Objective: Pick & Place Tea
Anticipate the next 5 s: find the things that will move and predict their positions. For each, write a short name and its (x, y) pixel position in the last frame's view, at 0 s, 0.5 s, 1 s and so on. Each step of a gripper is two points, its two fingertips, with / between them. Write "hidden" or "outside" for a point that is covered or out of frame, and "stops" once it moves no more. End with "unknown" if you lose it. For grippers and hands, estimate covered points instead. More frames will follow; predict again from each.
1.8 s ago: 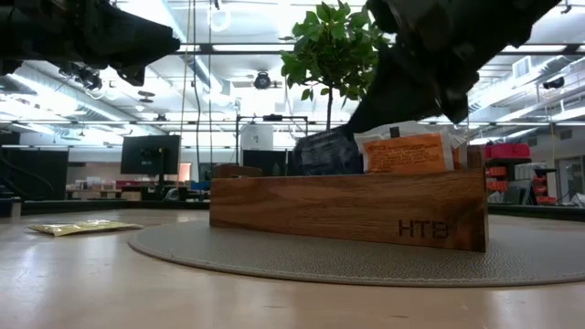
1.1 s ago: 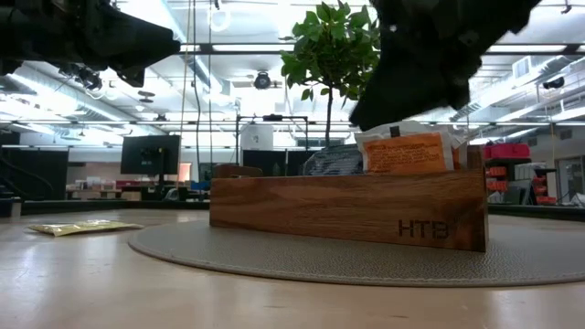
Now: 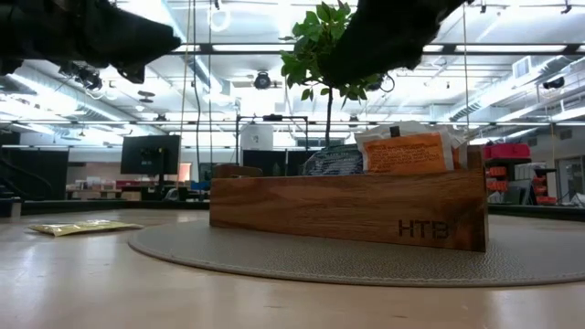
yellow tea packet: (84, 227) (84, 227) (84, 227) (82, 226) (104, 224) (90, 224) (135, 187) (200, 107) (236, 86) (245, 82) (245, 78)
robot's left gripper: (180, 42)/(172, 33) (169, 84)/(160, 74) (123, 176)/(111, 173) (119, 223)/(95, 224) (123, 223)/(114, 224) (113, 221)/(113, 221) (138, 156)/(138, 156) (187, 81)/(187, 81) (224, 64)/(224, 64) (228, 59)/(228, 59) (232, 51)/(232, 51)
robot's right gripper: (323, 75)/(331, 84) (314, 69)/(321, 80) (312, 68)/(319, 79) (311, 67)/(319, 78) (312, 67)/(319, 79) (310, 65)/(317, 77) (285, 39)/(294, 59) (269, 16)/(277, 42) (267, 26)/(273, 47) (264, 36)/(272, 52) (263, 33)/(271, 52)

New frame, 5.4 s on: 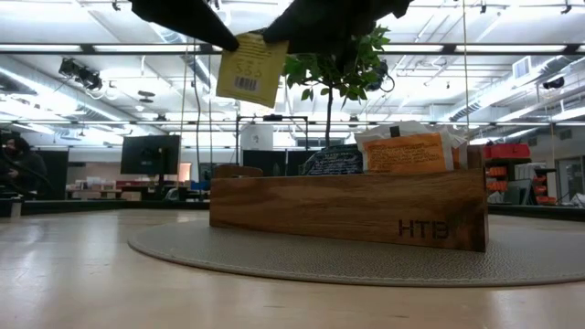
yellow tea packet: (251, 69) (269, 81) (286, 93) (285, 108) (283, 140) (285, 162) (286, 173) (285, 180) stops
robot's left gripper: (236, 46)/(236, 46) (231, 49)/(226, 48) (215, 41)/(205, 29) (169, 31)/(151, 12) (163, 35)/(145, 15) (163, 35)/(145, 15) (163, 35)/(145, 15) (163, 36)/(145, 17) (159, 54)/(140, 34) (80, 119)/(49, 80) outside
robot's right gripper: (265, 38)/(268, 49) (278, 64)/(278, 64) (301, 73)/(301, 73) (305, 86)/(305, 86) (294, 115)/(294, 115) (292, 144)/(292, 144) (296, 148)/(298, 149) (294, 145)/(299, 147) (296, 99)/(301, 102) (296, 85)/(301, 89) (297, 85)/(302, 89)

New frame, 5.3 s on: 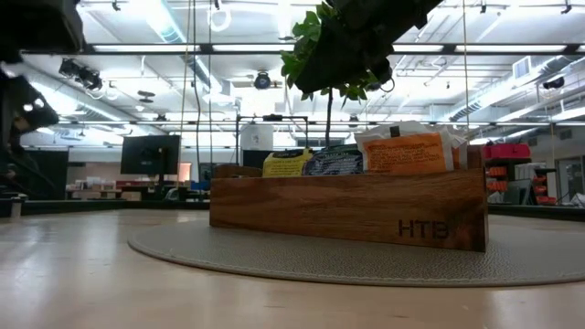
yellow tea packet: hidden hidden hidden hidden hidden hidden (25, 186) (87, 181) (135, 154) (158, 134) (175, 127)
robot's left gripper: outside outside outside outside outside outside (63, 144)/(63, 144) (118, 121)/(118, 121) (150, 83)/(150, 83) (164, 82)/(164, 82) (177, 71)/(177, 71)
robot's right gripper: (298, 86)/(303, 90) (299, 86)/(304, 90) (299, 87)/(304, 90) (299, 87)/(304, 90) (299, 87)/(304, 90) (299, 87)/(304, 90) (260, 29)/(265, 44) (217, 22)/(232, 69) (177, 68)/(199, 100) (171, 70)/(196, 101) (178, 82)/(202, 111)

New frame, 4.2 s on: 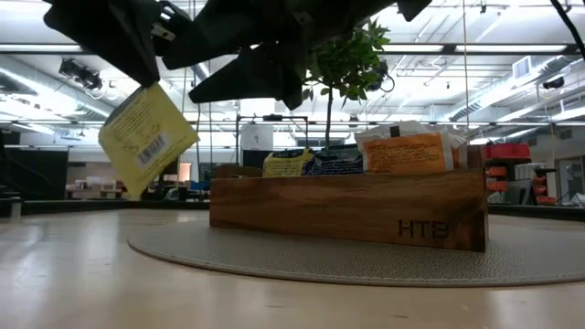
yellow tea packet: (147, 139) (165, 131) (184, 118) (206, 96) (229, 96) (231, 57) (213, 37) (212, 38) (219, 62) (228, 82) (238, 102)
robot's left gripper: (151, 83)/(151, 83) (170, 80)/(170, 80) (184, 63)/(184, 63) (195, 45)/(192, 44) (189, 38)/(165, 25) (181, 34)/(163, 14) (183, 40)/(166, 20) (179, 27)/(179, 26) (186, 56)/(186, 56) (202, 84)/(202, 84) (219, 82)/(219, 82)
robot's right gripper: (169, 67)/(193, 99) (173, 74)/(198, 105) (183, 89)/(205, 116) (194, 102)/(195, 104) (221, 100)/(221, 101) (222, 58)/(222, 58) (200, 37)/(200, 37) (201, 38)/(204, 42) (265, 35)/(278, 45) outside outside

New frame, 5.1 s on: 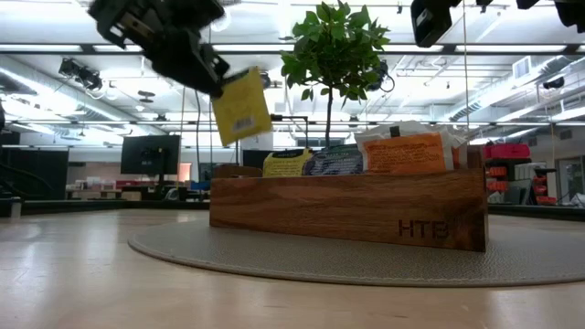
yellow tea packet: (239, 106) (256, 140) (269, 167) (272, 171) (274, 174) (275, 177) stops
robot's left gripper: (220, 93)/(220, 93) (246, 127)/(246, 127) (260, 149)/(260, 149) (252, 158)/(252, 158) (261, 159)/(261, 159) (273, 152)/(261, 151) (253, 91)/(238, 78) (175, 108)/(153, 86) (4, 131)/outside outside outside
robot's right gripper: outside outside outside outside outside outside outside outside outside/(381, 5) stops

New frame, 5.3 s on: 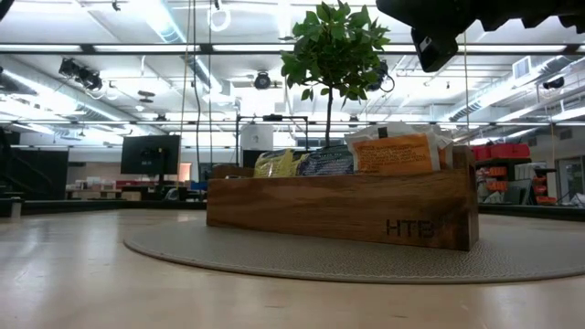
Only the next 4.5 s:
yellow and green tea packet: hidden hidden hidden hidden (127, 130) (166, 117) (216, 100) (249, 102) (258, 131) (268, 161)
robot's left gripper: outside outside outside outside (139, 112)/(138, 112) (207, 83)/(207, 83) (242, 76)/(242, 76) (267, 81)/(267, 81) (280, 108)/(280, 108) (284, 137)/(284, 137)
robot's right gripper: outside/(379, 5) outside/(376, 6) outside/(376, 6) outside/(359, 15) (349, 14)/(345, 39) (289, 39)/(293, 61) (272, 57)/(280, 72) (346, 37)/(352, 47) (414, 46)/(415, 59) (427, 43)/(426, 58)

